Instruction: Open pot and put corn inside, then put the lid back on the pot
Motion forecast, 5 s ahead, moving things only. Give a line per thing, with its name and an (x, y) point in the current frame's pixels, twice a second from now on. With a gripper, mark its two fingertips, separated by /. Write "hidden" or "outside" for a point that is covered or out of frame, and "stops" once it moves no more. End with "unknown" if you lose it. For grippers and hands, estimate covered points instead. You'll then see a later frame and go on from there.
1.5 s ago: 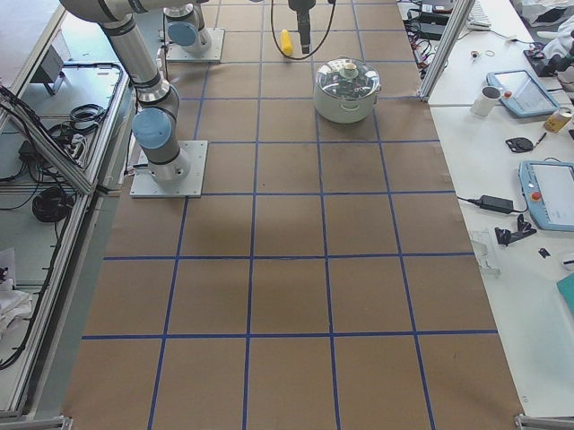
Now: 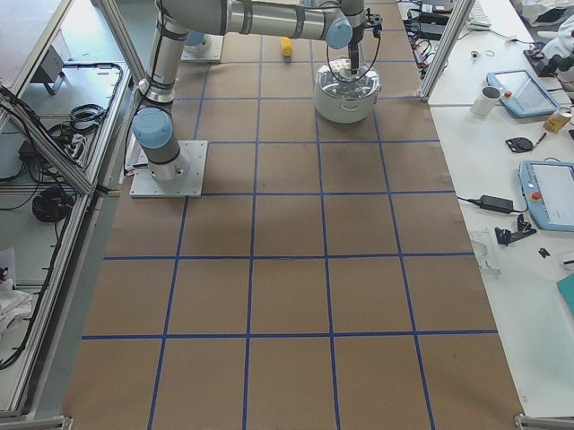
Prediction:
glass pot lid: (347, 77) (347, 77) (349, 74) (349, 71) (327, 62) (308, 63) stops
yellow corn cob: (286, 43) (286, 43) (286, 43) (286, 43) (286, 43) (286, 43) (286, 43) (287, 43) (291, 31) (297, 15) (312, 14)
robot's left gripper: outside outside/(302, 0) (283, 10)/(302, 13) (281, 26)/(300, 28) (275, 37)/(293, 39) (278, 44)/(296, 45) (273, 47)/(291, 50) (276, 49)/(293, 51) (279, 51)/(288, 53) (285, 29)/(294, 31) (303, 7)/(311, 8)
robot's right gripper: (352, 60)/(354, 75) (353, 65)/(355, 79) (353, 70)/(354, 78) (355, 57)/(357, 66) (335, 49)/(337, 57) (312, 50)/(315, 59) stops

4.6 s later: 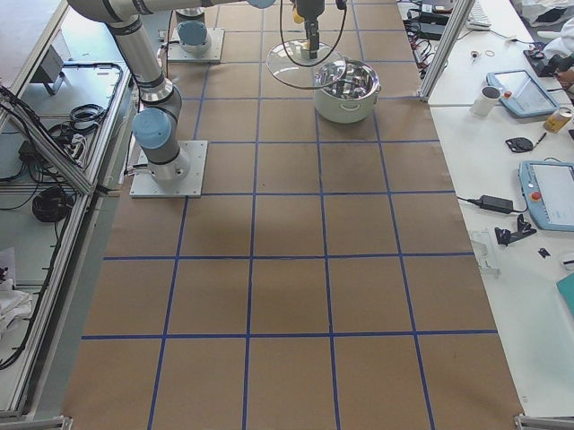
glass pot lid: (306, 64) (306, 64) (306, 64) (307, 64) (307, 64) (307, 64) (307, 64) (307, 64) (307, 64) (309, 64) (328, 64)
yellow corn cob: (299, 12) (315, 15) (332, 18) (347, 22) (348, 41) (349, 59) (349, 76) (347, 83) (344, 90) stops
robot's left gripper: (289, 23)/(297, 24) (306, 6)/(313, 7) (325, 15)/(333, 15) (348, 37)/(357, 36) (346, 57)/(355, 56) (343, 72)/(351, 71) (345, 78)/(353, 77) (342, 79)/(356, 78) (338, 71)/(361, 68) (337, 50)/(361, 48) (332, 12)/(353, 13)
robot's right gripper: (312, 50)/(314, 59) (312, 50)/(314, 59) (312, 50)/(314, 59) (312, 50)/(314, 59) (312, 50)/(314, 59) (312, 50)/(314, 59) (312, 51)/(314, 60) (312, 51)/(314, 60) (313, 51)/(314, 60) (314, 51)/(316, 60) (331, 50)/(334, 59)

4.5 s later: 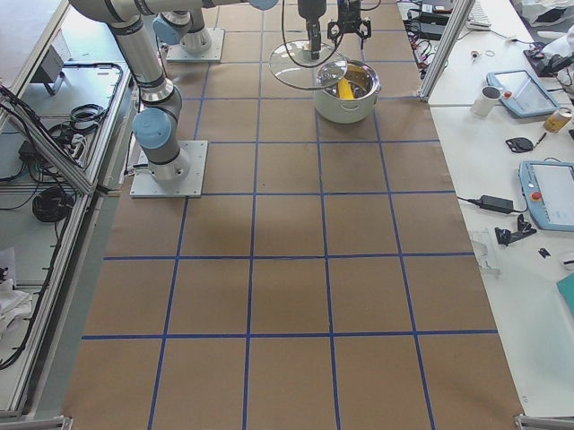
glass pot lid: (309, 64) (327, 64) (346, 64) (349, 69) (350, 74) stops
robot's left gripper: (337, 51)/(361, 49) (332, 14)/(354, 14) outside outside outside outside outside outside stops
robot's right gripper: (314, 51)/(316, 60) (331, 51)/(333, 59) (353, 54)/(354, 62) (358, 64)/(359, 72) (355, 67)/(356, 75) (355, 67)/(355, 76) (354, 67)/(354, 76) (353, 68)/(354, 77) stops

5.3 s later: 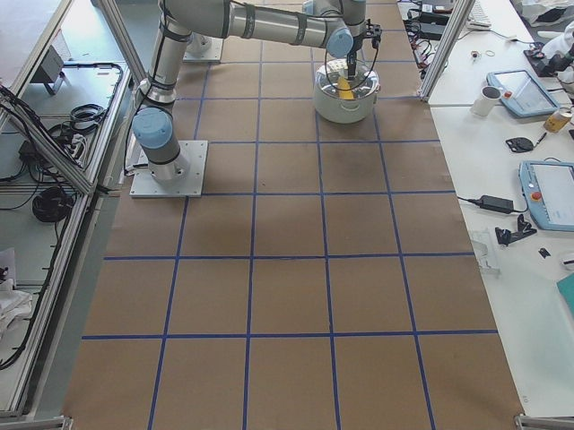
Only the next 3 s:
robot's right gripper: (351, 72)/(351, 82) (351, 61)/(351, 77) (333, 53)/(335, 68) (309, 35)/(309, 52) (304, 32)/(305, 48) stops

